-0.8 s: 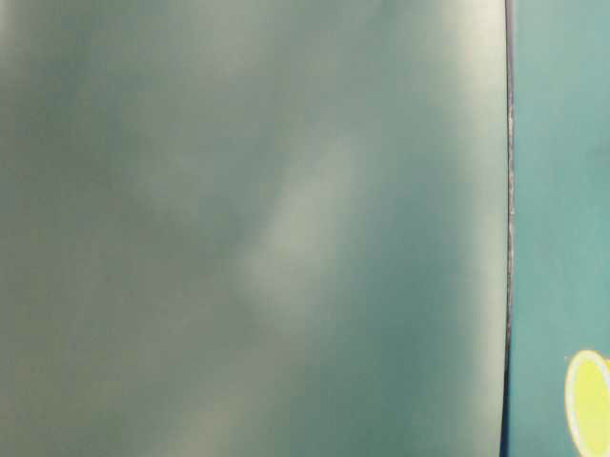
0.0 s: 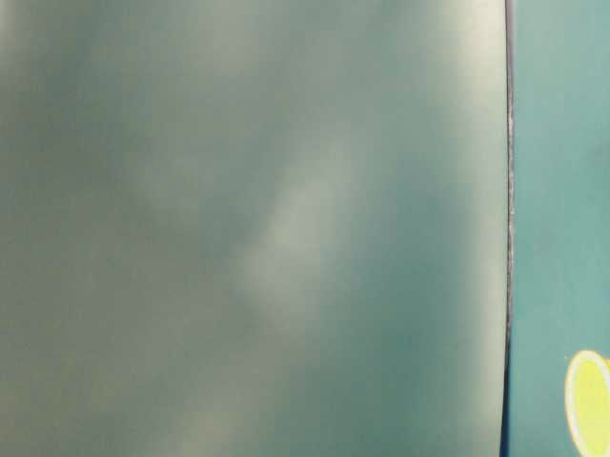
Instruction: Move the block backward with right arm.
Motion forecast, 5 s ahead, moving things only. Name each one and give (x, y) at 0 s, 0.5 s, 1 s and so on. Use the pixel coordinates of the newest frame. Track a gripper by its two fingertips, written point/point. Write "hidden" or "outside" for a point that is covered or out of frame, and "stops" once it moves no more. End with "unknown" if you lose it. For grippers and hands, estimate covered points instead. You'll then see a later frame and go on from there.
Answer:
orange block: hidden hidden hidden hidden hidden hidden (589, 81) (511, 80) (425, 97) (377, 126) (366, 141)
black robot gripper: outside outside (463, 97)/(445, 114) outside outside outside (602, 84)/(587, 91) (517, 83)/(505, 90) (426, 101)/(418, 107) (377, 130)/(372, 134) (366, 148)/(363, 148)

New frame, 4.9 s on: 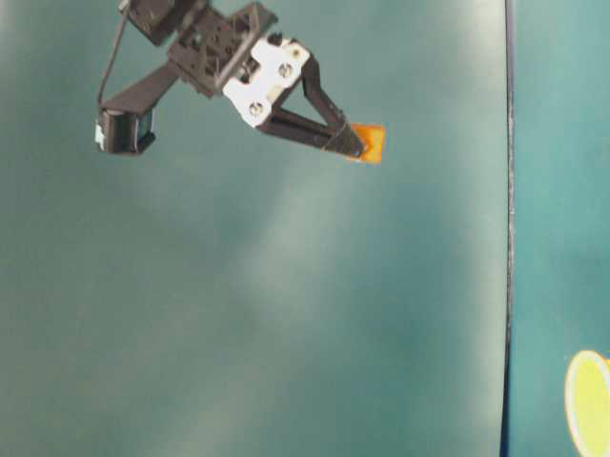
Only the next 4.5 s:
orange block: (365, 143) (368, 134) (369, 128) stops
black robot gripper: (365, 149)/(362, 150) (368, 143)/(367, 140) (369, 137)/(370, 131) stops

